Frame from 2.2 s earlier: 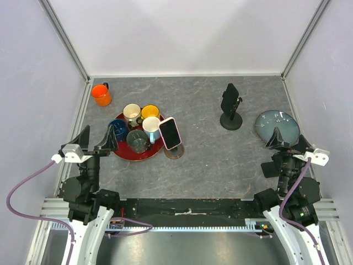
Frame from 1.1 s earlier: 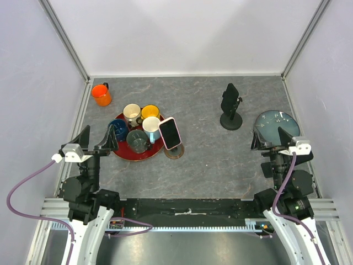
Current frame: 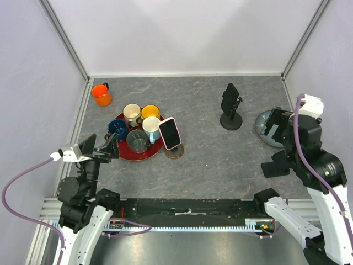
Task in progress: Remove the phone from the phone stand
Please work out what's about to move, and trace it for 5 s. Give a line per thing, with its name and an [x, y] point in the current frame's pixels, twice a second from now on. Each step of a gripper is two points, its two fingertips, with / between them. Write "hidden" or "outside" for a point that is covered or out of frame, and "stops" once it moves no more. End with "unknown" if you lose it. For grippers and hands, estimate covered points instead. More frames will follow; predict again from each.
black phone: [293, 156] [293, 156] [293, 156] [293, 156] [293, 156] [293, 156] [293, 156] [293, 156] [293, 156] [297, 151] [293, 136]
robot's left gripper: [95, 133]/[115, 132] [101, 134]/[120, 135] [105, 134]/[124, 137] [107, 135]/[126, 138] [107, 135]/[126, 138] [108, 135]/[127, 139] stops
robot's right gripper: [266, 120]/[292, 126] [271, 124]/[295, 133] [307, 126]/[323, 144] [305, 137]/[318, 157] [299, 143]/[313, 162] [300, 142]/[313, 162] [301, 137]/[313, 156] [301, 141]/[313, 161] [301, 145]/[312, 162] [304, 140]/[315, 158] [304, 124]/[319, 140]

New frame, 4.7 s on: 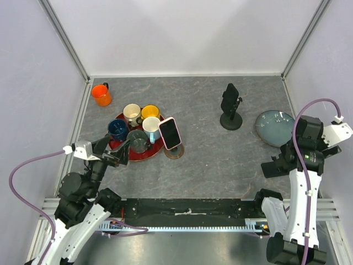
black phone: [299, 147] [288, 128] [257, 139] [228, 150] [229, 155] [230, 158] stops
robot's right gripper: [308, 134]/[320, 152] [291, 117]/[308, 130] [254, 122]/[270, 130] [224, 137]/[240, 141] [223, 141]/[238, 145] [226, 146]/[241, 151] [228, 139]/[246, 144] [205, 141]/[221, 136] [170, 138]/[185, 127] [159, 133]/[175, 123] [158, 133]/[174, 124]

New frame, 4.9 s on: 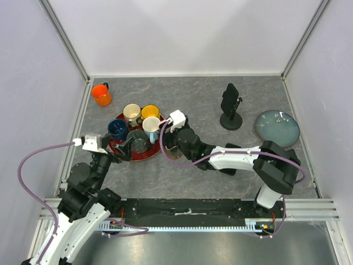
phone in pink case: [170, 133] [172, 130] [174, 127] [193, 135] [210, 149] [209, 155] stops
robot's right gripper: [157, 133]/[174, 123] [159, 132]/[174, 125] [159, 128]/[175, 120] [190, 120]/[208, 120] [204, 140]/[220, 145] [204, 146]/[219, 151] [205, 146]/[220, 152] [205, 140]/[222, 146] [213, 122]/[232, 123] [232, 105]/[250, 106] [228, 94]/[240, 93]

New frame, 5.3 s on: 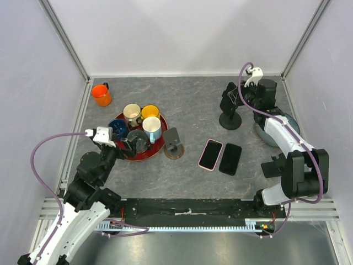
black phone: [228, 98] [209, 102] [198, 103] [195, 104] [195, 103] [196, 103] [196, 103] [196, 103] [196, 103] [197, 104] [198, 106]
black clamp phone stand with round base: [231, 112] [213, 115] [203, 116] [201, 116] [201, 116] [202, 116] [202, 116] [202, 116] [202, 116] [202, 116] [203, 120]
robot's left gripper: [116, 133]/[136, 136] [129, 120]/[149, 124] [128, 121]/[147, 125] [128, 121]/[148, 125] [135, 123]/[154, 128] [161, 112]/[180, 116] [189, 98]/[210, 102] [190, 97]/[209, 101] [189, 97]/[206, 100] [192, 99]/[202, 101] [198, 101]/[200, 101]
robot's right gripper: [229, 94]/[231, 93] [209, 98]/[211, 97] [195, 100]/[198, 99] [193, 98]/[201, 96] [188, 95]/[206, 91] [220, 95]/[238, 95] [218, 107]/[234, 106] [217, 108]/[233, 107] [218, 110]/[233, 109] [217, 111]/[232, 109] [208, 117]/[220, 112]

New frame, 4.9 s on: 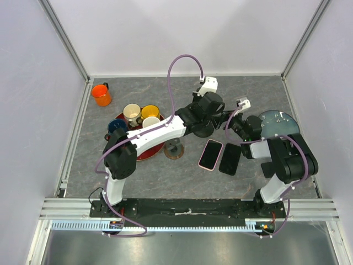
black phone: [199, 106] [197, 109] [195, 110] [193, 111] [191, 111] [191, 110] [190, 110] [191, 113] stops
black clamp phone stand with round base: [203, 120] [202, 123] [201, 125] [199, 126] [198, 128] [196, 127] [196, 127] [197, 129] stops
robot's left gripper: [198, 101]/[200, 101] [198, 103]/[200, 104] [196, 106]/[198, 107] [196, 109]/[198, 109] [195, 107]/[197, 108] [192, 105]/[194, 106] [191, 105]/[192, 105] [193, 110]/[195, 111] stops
robot's right gripper: [209, 117]/[221, 112] [196, 124]/[206, 119] [195, 126]/[203, 123] [196, 130]/[200, 128] [195, 130]/[199, 128] [194, 130]/[198, 128] [193, 130]/[197, 128] [192, 124]/[203, 118] [192, 124]/[203, 116] [192, 124]/[198, 116] [193, 124]/[198, 117]

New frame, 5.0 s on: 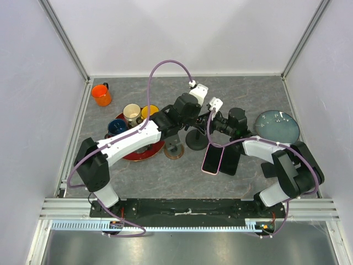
black phone: [190, 115] [191, 115] [187, 116] [183, 116] [181, 110] [165, 117] [153, 127] [154, 130] [158, 130] [159, 132] [159, 134]
black clamp phone stand with round base: [196, 131] [198, 133] [201, 129] [203, 126] [207, 122] [219, 115] stops
robot's left gripper: [195, 112]/[196, 112] [192, 112]/[193, 113] [191, 112]/[193, 113] [183, 113]/[184, 114] [181, 105]/[183, 106] [164, 113]/[166, 114] [151, 126]/[153, 126] [152, 125]/[154, 124] [152, 127]/[154, 126] [154, 129]/[156, 128] [156, 129]/[158, 129]
robot's right gripper: [193, 124]/[198, 117] [192, 127]/[196, 121] [192, 126]/[196, 121] [201, 118]/[205, 114] [207, 112]/[211, 109] [219, 103]/[225, 102] [217, 103]/[234, 99] [212, 104]/[231, 96] [164, 156]/[176, 137] [153, 153]/[167, 138] [161, 138]/[162, 138]

